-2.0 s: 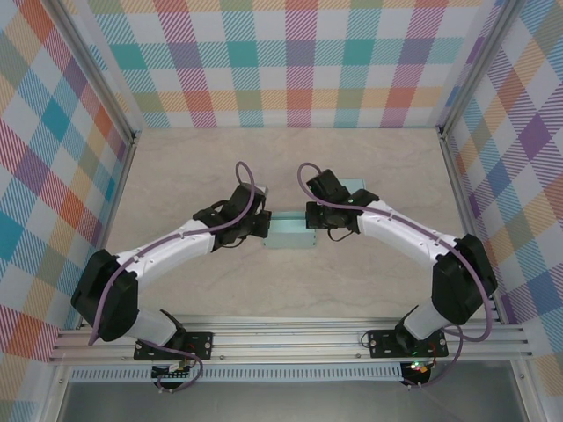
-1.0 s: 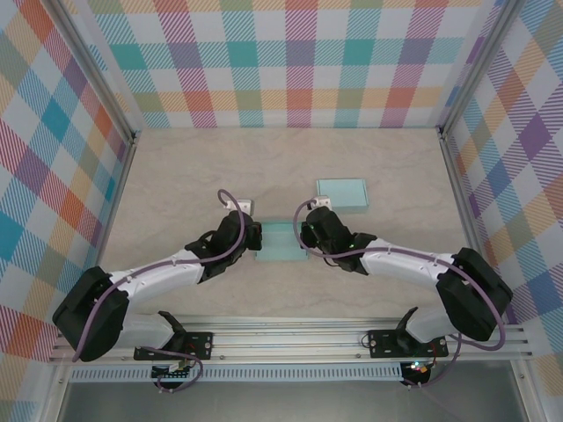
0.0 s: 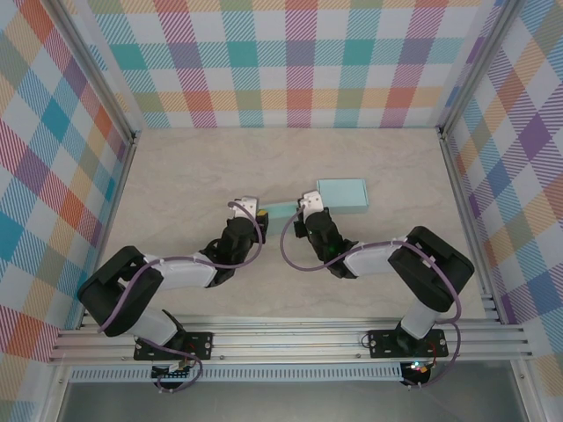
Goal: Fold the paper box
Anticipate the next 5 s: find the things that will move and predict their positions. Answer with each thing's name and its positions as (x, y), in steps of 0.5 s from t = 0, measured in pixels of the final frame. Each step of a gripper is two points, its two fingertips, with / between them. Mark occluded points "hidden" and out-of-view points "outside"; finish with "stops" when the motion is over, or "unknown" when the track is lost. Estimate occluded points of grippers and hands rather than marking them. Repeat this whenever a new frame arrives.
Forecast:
light blue paper box: (276, 220) (268, 227) (266, 229) (266, 230) (266, 230) (266, 230) (268, 229) stops
robot's left gripper: (252, 210)/(263, 212) (235, 209)/(266, 210) (221, 218)/(250, 208) (225, 225)/(253, 216) (229, 227)/(253, 217) (234, 228)/(252, 220) (237, 226)/(245, 222) stops
robot's right gripper: (302, 206)/(302, 206) (292, 210)/(292, 210) (287, 214)/(297, 209) (286, 214)/(303, 206) (280, 202)/(303, 195) (277, 205)/(299, 203) (279, 214)/(295, 215) (284, 213)/(290, 214) (274, 209)/(297, 212) (270, 214)/(291, 215) (283, 209)/(290, 212)

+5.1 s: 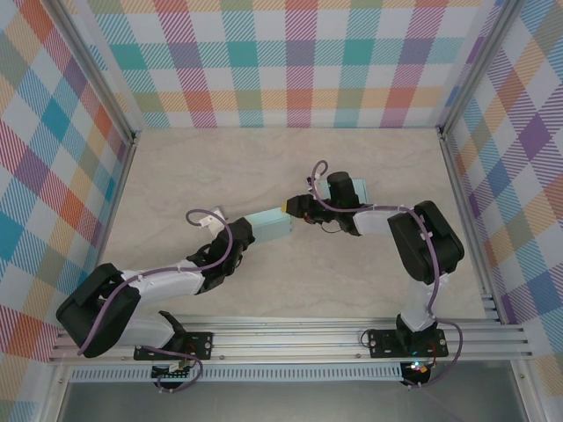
light blue paper box: (268, 226) (267, 226) (267, 227) (267, 227) (267, 228) (267, 228) (265, 227) (265, 213) (267, 201) (272, 198) (276, 196)
robot's left gripper: (238, 225)/(242, 223) (237, 225)/(241, 223) (235, 227)/(239, 225) (221, 229)/(235, 225) (208, 214)/(240, 214) (242, 209)/(264, 229) (253, 215)/(266, 232) (260, 211)/(263, 217) (264, 194)/(266, 201) (269, 194)/(272, 206) (270, 201)/(277, 227)
robot's right gripper: (283, 209)/(289, 212) (285, 210)/(289, 212) (286, 209)/(289, 210) (282, 201)/(293, 209) (291, 188)/(310, 195) (322, 194)/(348, 201) (336, 198)/(364, 205) (352, 200)/(381, 207) (357, 202)/(386, 210) stops

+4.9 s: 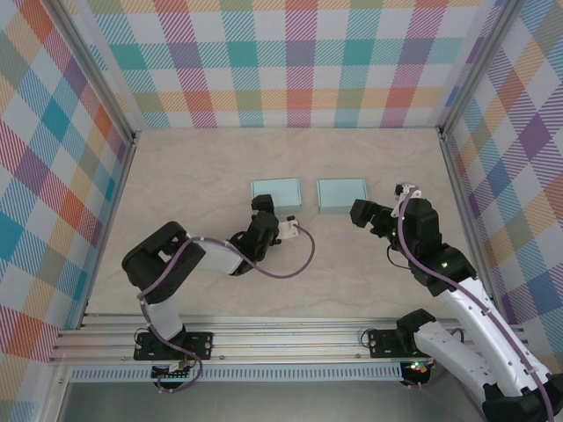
robot's left gripper: (269, 198)/(275, 224) (207, 180)/(243, 195) (147, 217)/(184, 207) (151, 230)/(185, 220) (153, 236)/(185, 226) (157, 233)/(188, 223) (172, 218)/(202, 213) (179, 204)/(209, 203) stops
robot's right gripper: (358, 203)/(388, 211) (363, 205)/(394, 212) (360, 211)/(393, 214) (361, 215)/(394, 214) (361, 214)/(395, 213) (367, 207)/(400, 206) (373, 205)/(406, 205) (374, 204)/(407, 205) (378, 201)/(410, 201) (372, 204)/(402, 203) (367, 202)/(395, 199)

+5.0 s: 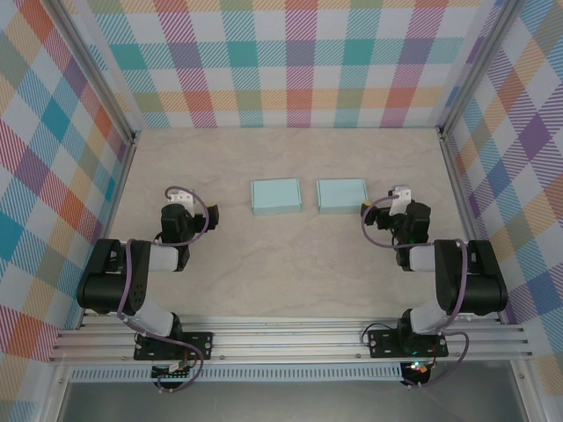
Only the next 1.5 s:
robot's right gripper: (367, 202)/(395, 199) (371, 202)/(400, 201) (378, 200)/(408, 202) (379, 200)/(409, 202)

